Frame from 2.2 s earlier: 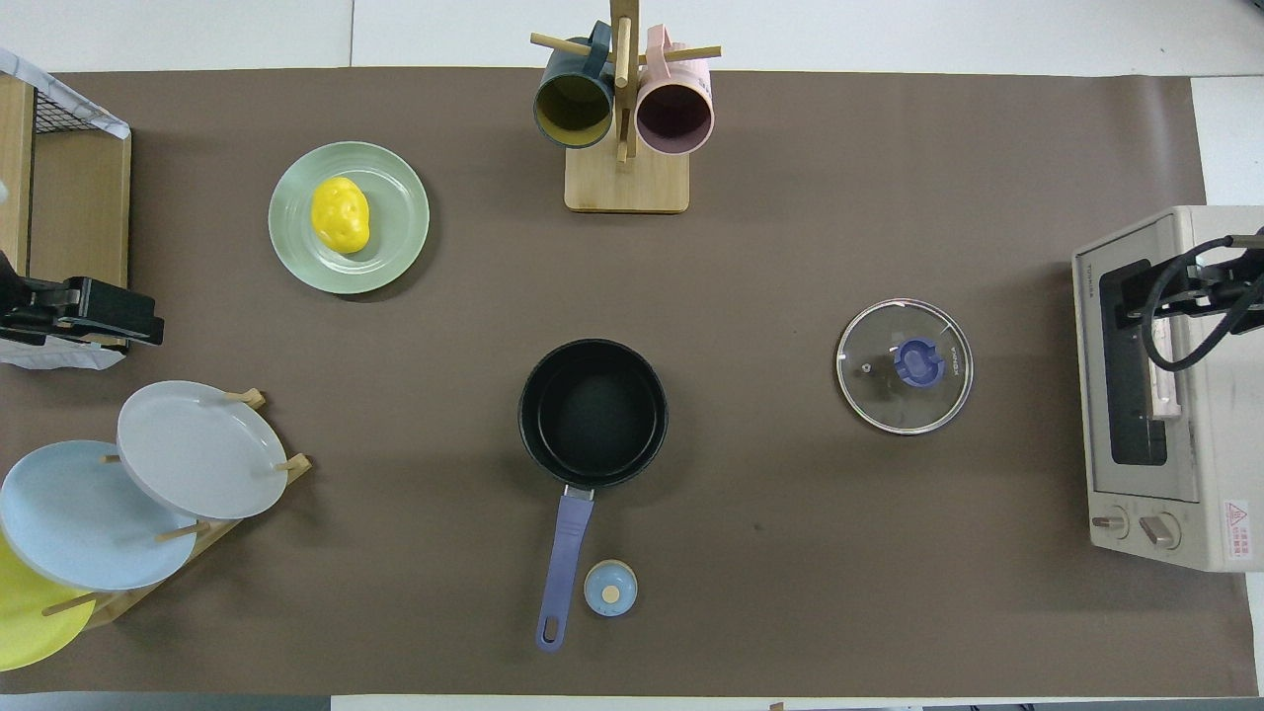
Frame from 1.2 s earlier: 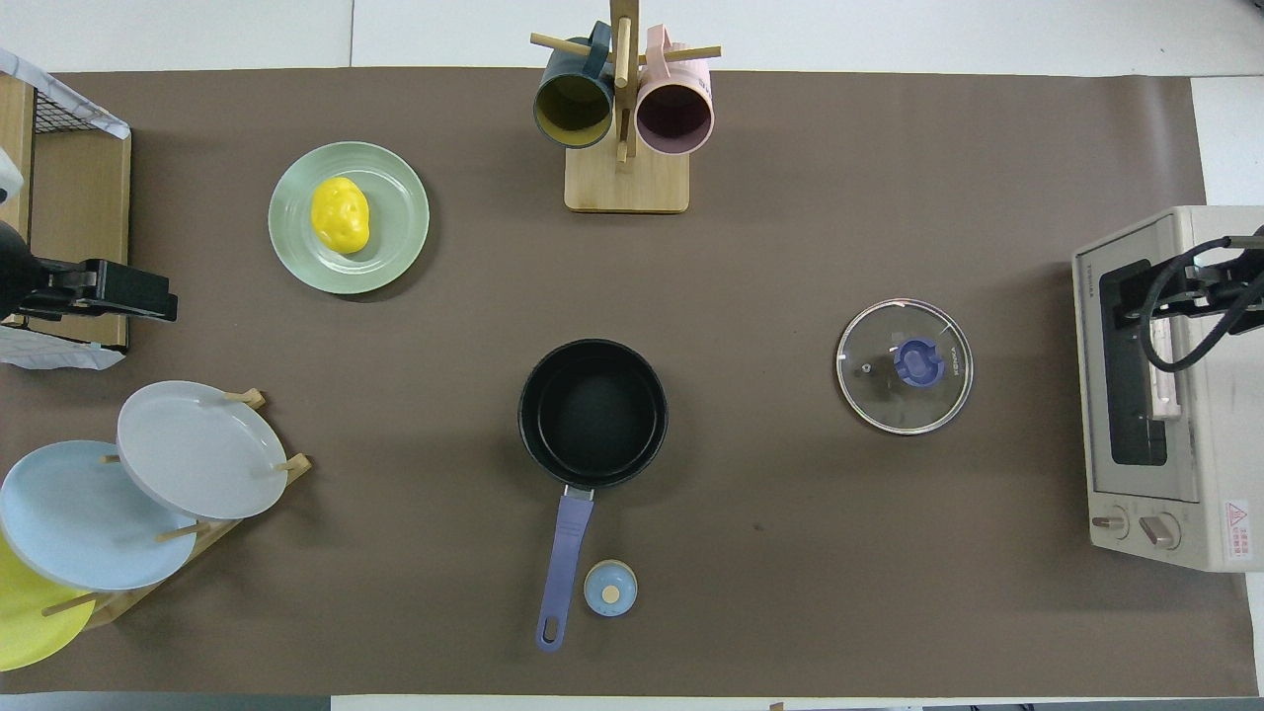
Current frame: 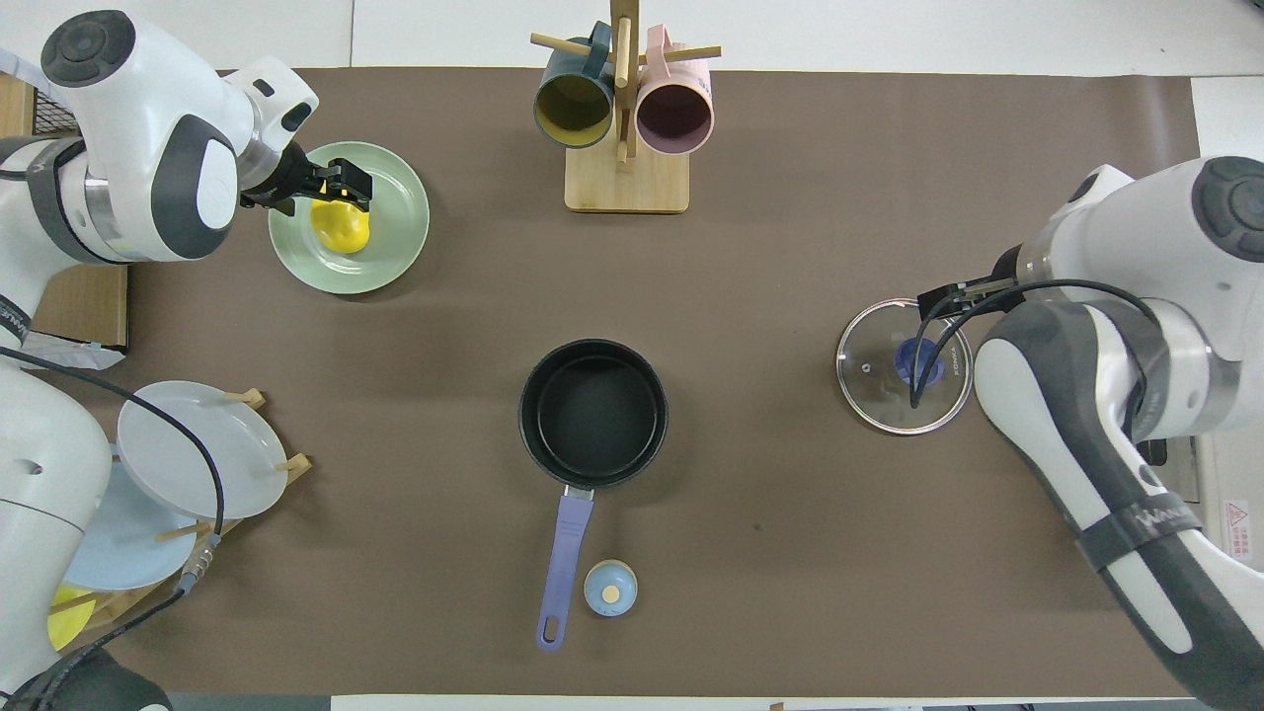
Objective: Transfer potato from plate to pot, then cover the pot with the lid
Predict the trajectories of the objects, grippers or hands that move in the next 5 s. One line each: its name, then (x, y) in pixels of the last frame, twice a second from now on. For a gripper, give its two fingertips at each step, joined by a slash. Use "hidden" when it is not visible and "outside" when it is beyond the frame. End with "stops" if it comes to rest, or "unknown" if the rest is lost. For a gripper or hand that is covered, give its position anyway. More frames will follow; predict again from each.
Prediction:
yellow potato: (340, 213) (340, 213) (340, 213) (331, 216) (340, 240) (518, 363) (592, 411) hidden hidden hidden (594, 419)
glass lid with blue knob: (905, 365) (905, 365) (905, 365) (905, 365) (905, 365) (885, 332) (871, 315) (863, 314) (854, 314) (816, 322) (731, 342)
robot's left gripper: (360, 201)/(292, 205) (364, 207)/(297, 214) (364, 211)/(300, 219) (359, 197)/(311, 203) (401, 248)/(337, 259) (592, 384)/(535, 388) (613, 398)/(562, 400) (619, 404)/(571, 406) (623, 420)/(576, 420) (621, 418)/(571, 417) (588, 371)/(510, 373)
robot's right gripper: (996, 300)/(921, 313) (948, 323)/(879, 336) (946, 345)/(878, 359) (940, 349)/(883, 362) (931, 352)/(888, 361) (909, 307)/(861, 321) (902, 292)/(853, 306) (887, 293)/(838, 308) (876, 294)/(827, 309) (857, 295)/(806, 309) (756, 323)/(702, 332)

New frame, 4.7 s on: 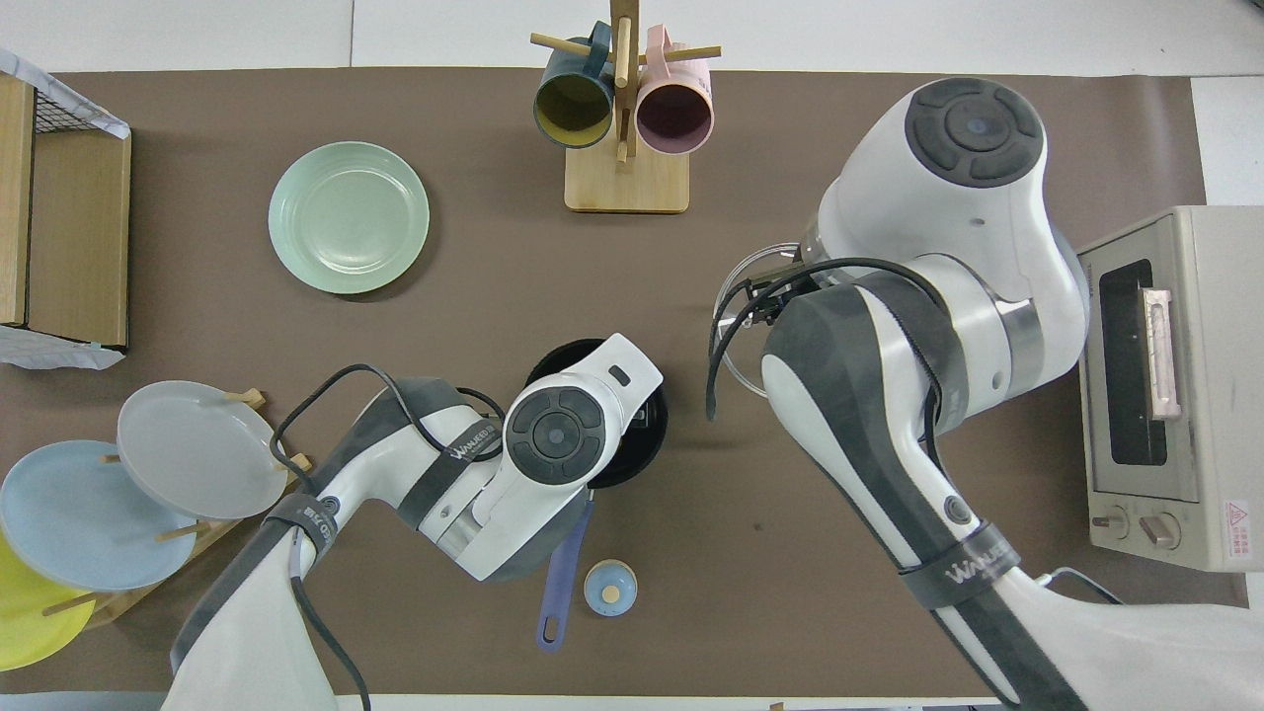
glass lid with blue knob: (794, 324) (676, 358) (618, 387) (590, 404) (592, 411) stops
robot's left gripper: (623, 406)/(553, 407) (517, 334)/(430, 335) (238, 277)/(139, 278) (122, 289)/(23, 289) (118, 305)/(17, 303) (87, 339)/outside (91, 341)/outside (136, 318)/(28, 310) (121, 316)/(12, 310) stops
robot's right gripper: (824, 302)/(772, 315) (706, 342)/(652, 350) (639, 375)/(584, 380) (603, 402)/(551, 406) (614, 402)/(563, 405) (618, 404)/(567, 408) (618, 404)/(568, 408) (653, 364)/(571, 368) (813, 272)/(722, 279) (1044, 323)/(937, 326) (1115, 347)/(1010, 344)

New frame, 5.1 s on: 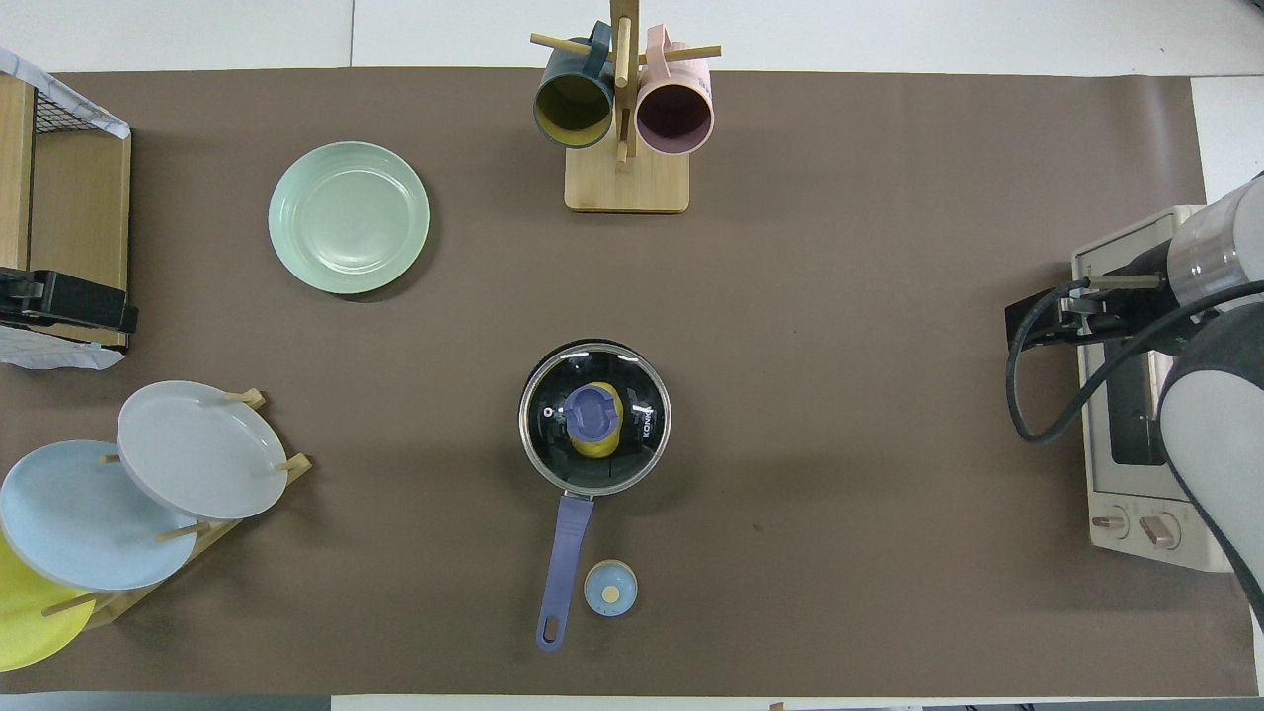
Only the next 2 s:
robot's left gripper: (123, 316)/(14, 310) (126, 318)/(17, 312) (131, 319)/(23, 312) (136, 320)/(28, 312) (149, 320)/(41, 311)
robot's right gripper: (1121, 343)/(1015, 340) (1146, 340)/(1040, 336) (1165, 333)/(1055, 333) stops

